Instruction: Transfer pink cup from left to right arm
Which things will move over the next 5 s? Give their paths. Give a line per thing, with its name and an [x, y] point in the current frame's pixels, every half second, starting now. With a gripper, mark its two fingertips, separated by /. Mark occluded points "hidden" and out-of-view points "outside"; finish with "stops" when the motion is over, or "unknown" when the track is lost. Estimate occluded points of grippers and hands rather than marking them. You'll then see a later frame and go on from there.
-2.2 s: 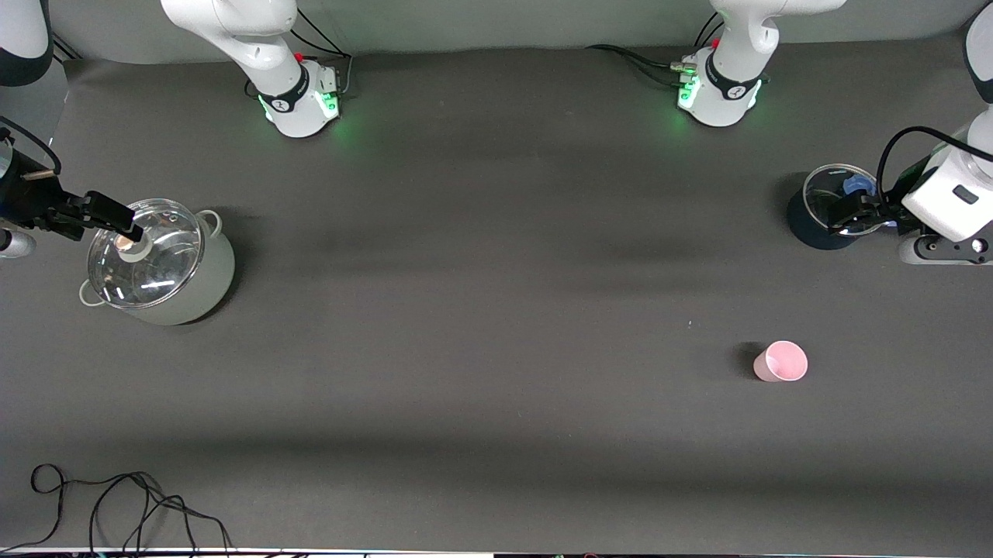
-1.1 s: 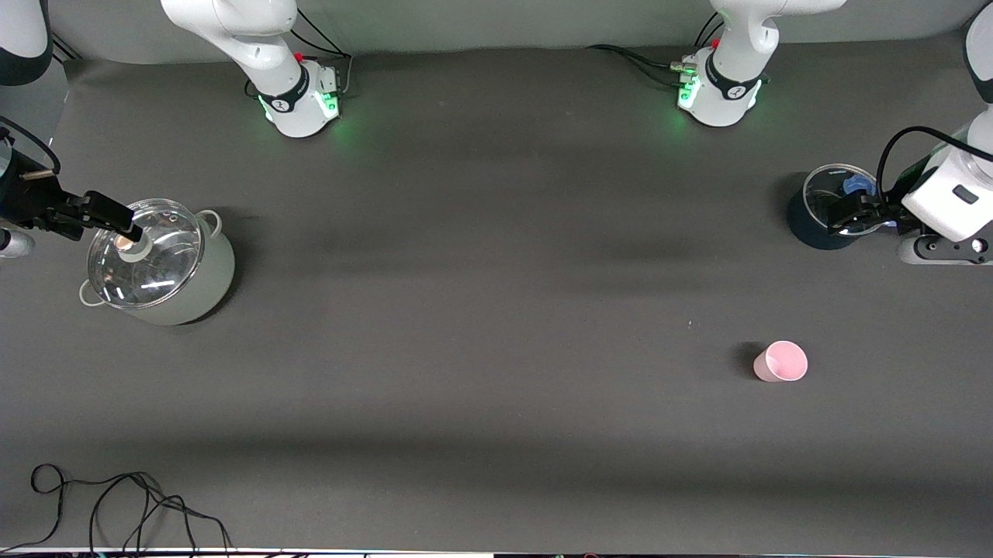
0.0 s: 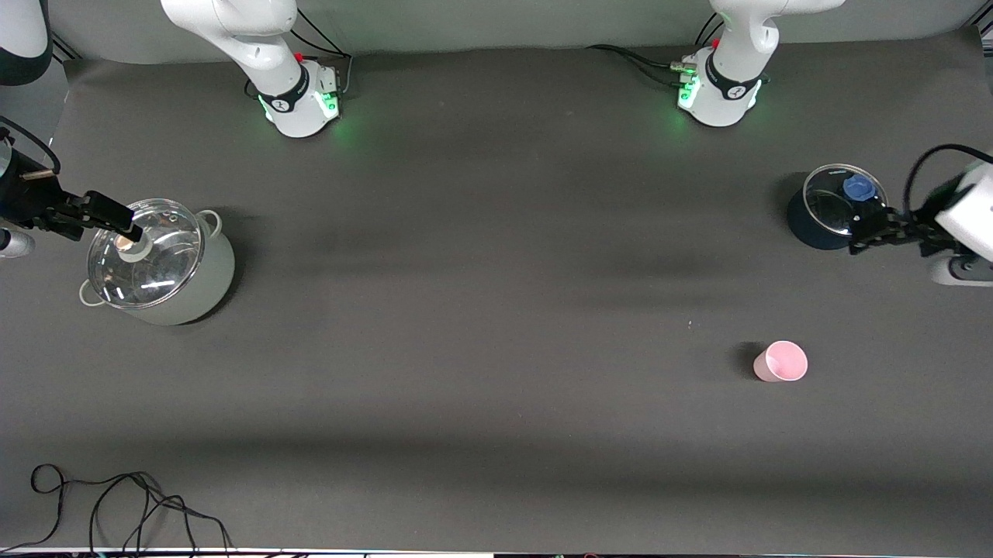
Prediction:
pink cup: [780, 361] [780, 361] [780, 361] [780, 361] [780, 361] [780, 361] [780, 361] [780, 361] [780, 361] [774, 367] [747, 385]
robot's left gripper: [855, 249]/[921, 252] [894, 293]/[952, 322] [912, 319]/[947, 362] [898, 319]/[920, 365] [856, 318]/[875, 362] [813, 334]/[835, 374] [790, 339]/[812, 378] [769, 341]/[790, 380] [757, 351]/[777, 385] [756, 358]/[772, 385] [725, 378]/[742, 406]

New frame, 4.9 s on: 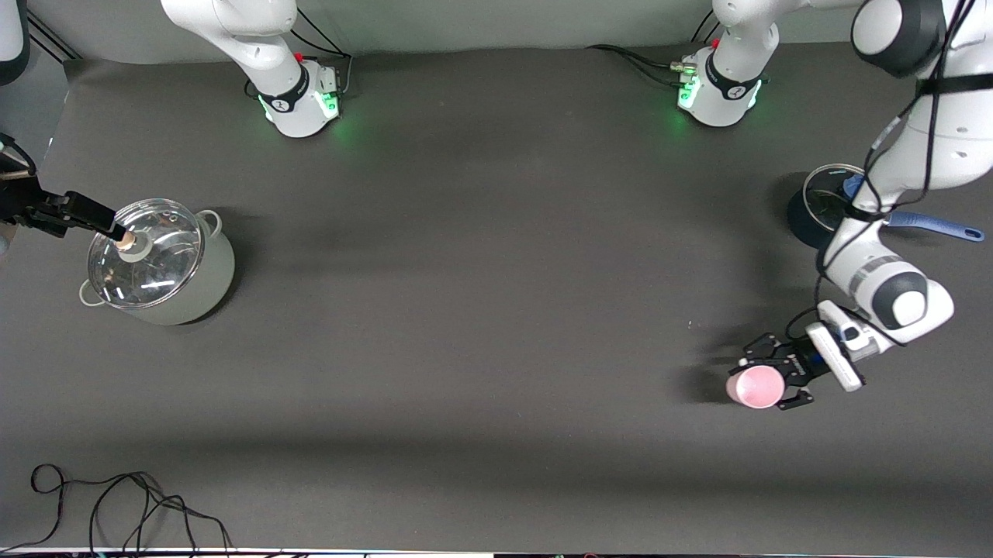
pink cup: [756, 386] [671, 373] [572, 326] [500, 269] [459, 222] [456, 214] [460, 214] [457, 213] [455, 211] [446, 215] [392, 228]
robot's left gripper: [731, 377]/[748, 405] [646, 364]/[666, 392] [555, 317]/[576, 345] [488, 263]/[510, 293] [445, 214]/[468, 244] [444, 213]/[467, 244] [445, 214]/[469, 245] [446, 216]/[470, 246] [441, 210]/[464, 242] [443, 210]/[475, 249] [456, 222]/[496, 265]
robot's right gripper: [67, 232]/[121, 236] [81, 224]/[131, 234] [174, 215]/[211, 248] [289, 202]/[310, 251] [381, 171]/[409, 218] [426, 156]/[460, 198] [437, 165]/[469, 203] [437, 170]/[463, 202] [445, 193]/[446, 195] [438, 197]/[440, 199] [398, 212]/[400, 214]

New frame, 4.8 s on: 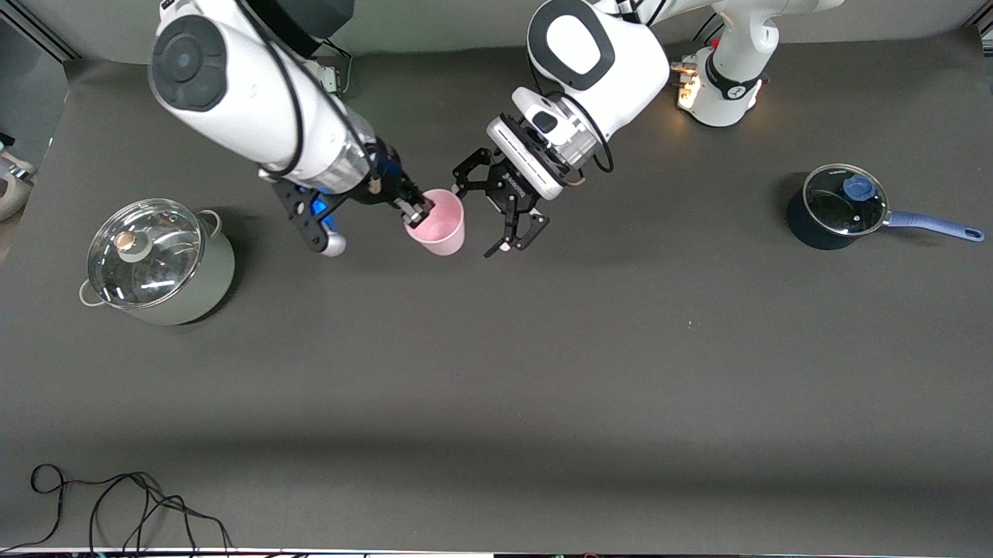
pink cup: [436, 222] [325, 237] [268, 266] [244, 293] [265, 319] [287, 321] stops
robot's left gripper: [447, 211]/[484, 255] [497, 268]/[538, 309] [537, 289]/[570, 331] [557, 283]/[583, 328] [594, 261]/[609, 307] [702, 222]/[724, 261] [822, 208]/[866, 239] [855, 210]/[914, 221] [855, 208]/[920, 215] [855, 215]/[921, 218] [843, 207]/[909, 212]
robot's right gripper: [427, 205]/[428, 207] [311, 225]/[313, 226] [223, 249]/[225, 249] [225, 294]/[227, 294] [249, 315]/[251, 315] [272, 316]/[274, 317] [215, 314]/[245, 319] [120, 265]/[165, 272] [67, 238]/[119, 247] stops

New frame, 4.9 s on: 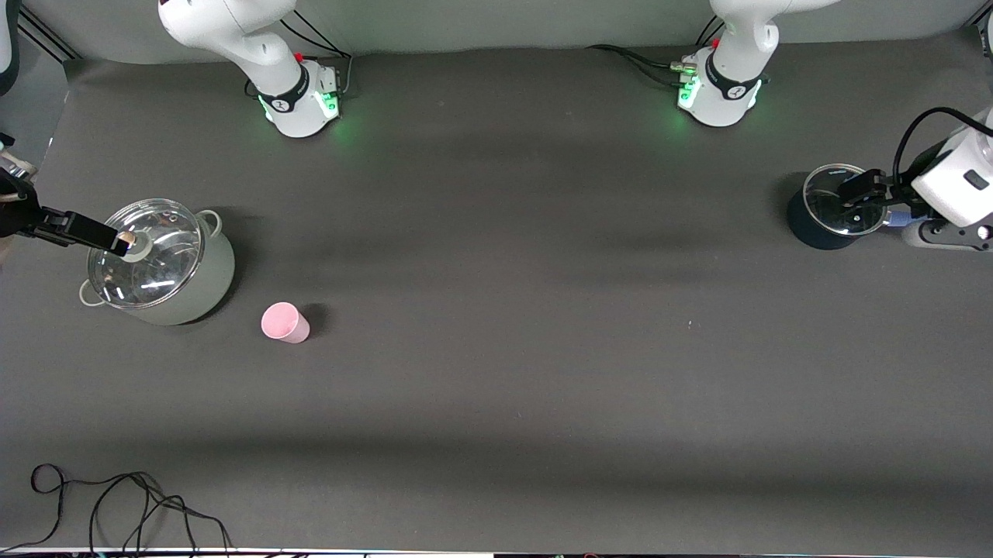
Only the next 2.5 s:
robot's right gripper: [71, 241]/[124, 250] [70, 239]/[122, 247] [55, 230]/[109, 232] [63, 235]/[123, 235] [71, 244]/[129, 244] [70, 245]/[129, 245]

